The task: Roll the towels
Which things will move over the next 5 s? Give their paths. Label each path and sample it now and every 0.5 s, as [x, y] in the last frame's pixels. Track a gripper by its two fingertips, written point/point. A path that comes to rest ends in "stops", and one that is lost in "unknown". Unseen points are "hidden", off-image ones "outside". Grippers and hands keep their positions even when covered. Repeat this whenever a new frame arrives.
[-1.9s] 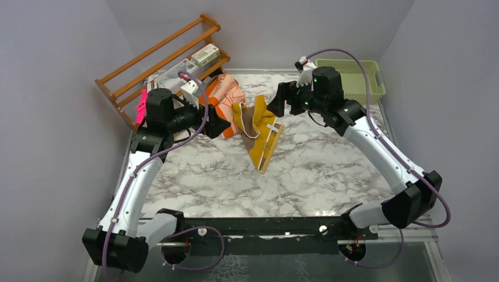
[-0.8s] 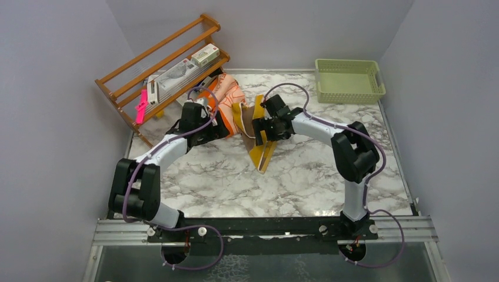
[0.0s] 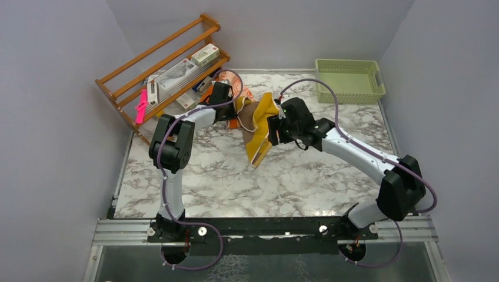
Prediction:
yellow and brown bear towel: [257, 126] [276, 117] [278, 118] [275, 123] [276, 162] [277, 163] [279, 163] [281, 163] [281, 163] [276, 160] [262, 160]
orange and white towel: [230, 97] [236, 90] [237, 89] [241, 85] [246, 82] stops
robot's left gripper: [235, 116]/[235, 116] [264, 99]/[265, 99] [257, 100]/[257, 101] [256, 87]/[256, 87] [247, 76]/[251, 75] [234, 72]/[246, 71] [254, 149]/[270, 151] [269, 162]/[285, 167] [273, 169]/[284, 172] [268, 162]/[268, 162] [249, 142]/[249, 142]
robot's right gripper: [269, 139]/[283, 134] [264, 125]/[284, 120] [271, 120]/[290, 117] [278, 133]/[279, 133] [277, 167]/[281, 167] [279, 151]/[294, 152] [299, 164]/[312, 169] [301, 166]/[311, 170] [301, 164]/[306, 165] [299, 168]/[300, 168] [293, 154]/[302, 156]

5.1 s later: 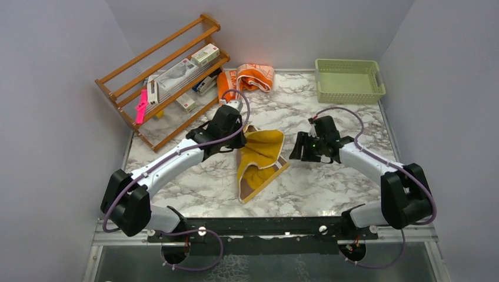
yellow and brown bear towel: [260, 160] [252, 161] [248, 156] [250, 128] [254, 106] [256, 157] [260, 164] [261, 165] [272, 156] stops
robot's left gripper: [244, 141]/[245, 141] [230, 153]/[231, 153] [203, 142]/[203, 142] [187, 108]/[187, 108] [173, 111]/[173, 111] [191, 132]/[194, 132] [178, 112]/[190, 111] [205, 148]/[205, 148] [211, 150]/[211, 150] [232, 157]/[232, 157] [216, 165]/[216, 165]
robot's right gripper: [290, 157]/[301, 159] [272, 166]/[284, 165] [273, 155]/[274, 154] [289, 102]/[290, 102] [322, 85]/[324, 85] [311, 128]/[314, 128] [300, 126]/[313, 128] [289, 161]/[301, 163] [312, 140]/[321, 146] [313, 138]/[323, 145] [313, 143]/[323, 150]

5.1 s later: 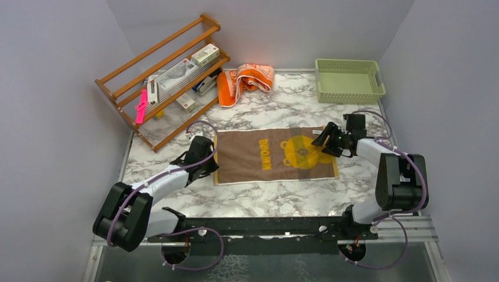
yellow and brown bear towel: [275, 155] [274, 157] [274, 159] [274, 159] [273, 159] [270, 158] [267, 156] [264, 154] [264, 154] [264, 152] [264, 147]
robot's left gripper: [216, 165]/[216, 165] [209, 165]/[209, 165] [202, 155]/[205, 155] [207, 128]/[223, 129] [217, 129]/[226, 129] [218, 130]/[220, 131] [213, 130]/[213, 130] [208, 123]/[208, 123] [209, 123]/[209, 123] [209, 124]/[209, 124] [210, 113]/[210, 113]
robot's right gripper: [313, 144]/[323, 151] [313, 147]/[323, 154] [314, 151]/[327, 160] [319, 116]/[334, 125] [317, 117]/[332, 126] [316, 118]/[331, 126] [318, 120]/[332, 127] [316, 125]/[324, 129] [316, 129]/[322, 130] [316, 129]/[317, 129] [318, 120]/[319, 120]

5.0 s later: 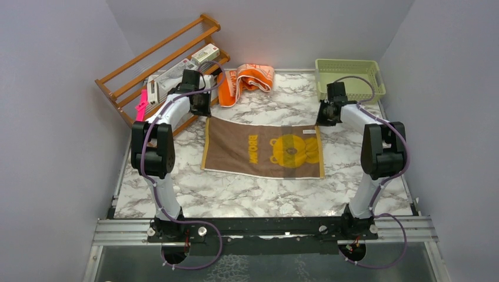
yellow and brown bear towel: [264, 149] [270, 125] [270, 135] [270, 136] [270, 136] [270, 136] [270, 136] [267, 138] [246, 140] [228, 142] [234, 141]
robot's left gripper: [209, 115]/[209, 115] [212, 104]/[212, 104] [210, 119]/[210, 119] [213, 136]/[214, 136] [203, 128]/[219, 126] [209, 137]/[221, 135] [212, 140]/[219, 138] [215, 144]/[216, 144] [174, 137]/[174, 137] [188, 130]/[188, 130] [245, 130]/[245, 130]
robot's right gripper: [318, 123]/[319, 123] [327, 92]/[328, 93] [331, 120]/[331, 120] [332, 126]/[333, 127] [331, 123]/[346, 132] [310, 115]/[323, 120] [304, 127]/[315, 130] [301, 124]/[312, 127] [296, 126]/[306, 129] [287, 125]/[298, 126] [286, 126]/[297, 127]

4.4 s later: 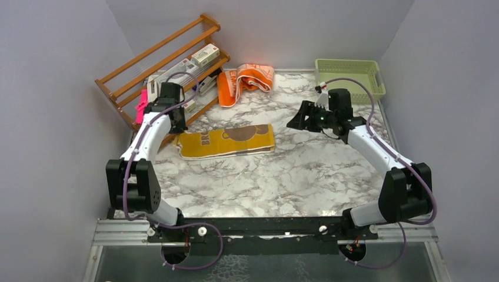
yellow and brown bear towel: [227, 142] [233, 141] [240, 140] [245, 139] [245, 139] [245, 139] [242, 141] [242, 142] [247, 133] stops
robot's left gripper: [180, 132]/[180, 132] [241, 129]/[241, 129] [261, 128]/[261, 128] [260, 130]/[265, 130] [249, 116]/[269, 113] [224, 135]/[233, 131] [220, 139]/[226, 136] [219, 153]/[224, 149] [236, 168]/[243, 162] [230, 143]/[230, 143] [237, 149]/[237, 149]
robot's right gripper: [288, 125]/[298, 126] [286, 126]/[297, 127] [286, 128]/[297, 129] [286, 128]/[297, 129] [281, 133]/[292, 133] [259, 124]/[261, 124] [265, 143]/[266, 143] [262, 131]/[264, 131] [251, 111]/[257, 109] [242, 99]/[242, 99] [236, 116]/[236, 116]

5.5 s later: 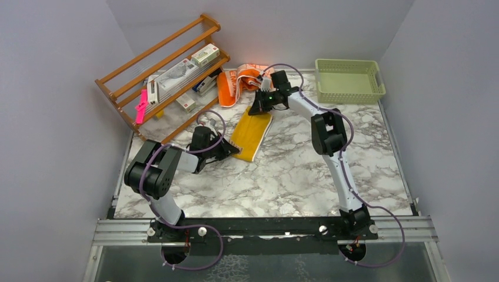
yellow and brown bear towel: [251, 134] [252, 136] [252, 138] [252, 141] [252, 142] [252, 142] [250, 145] [249, 148] [246, 146] [251, 150] [252, 151]
robot's left gripper: [238, 150]/[238, 150] [241, 155]/[241, 155] [248, 162]/[248, 162] [230, 131]/[235, 128] [210, 137]/[217, 133] [208, 142]/[216, 138] [210, 148]/[216, 145] [214, 152]/[220, 150] [219, 156]/[223, 154] stops
robot's right gripper: [249, 114]/[250, 114] [250, 99]/[257, 98] [258, 119]/[261, 119] [252, 153]/[266, 144] [242, 178]/[249, 164] [246, 170]/[249, 165] [244, 170]/[244, 169] [244, 168]/[244, 167] [240, 168]/[241, 168] [252, 186]/[259, 176] [246, 177]/[255, 155]

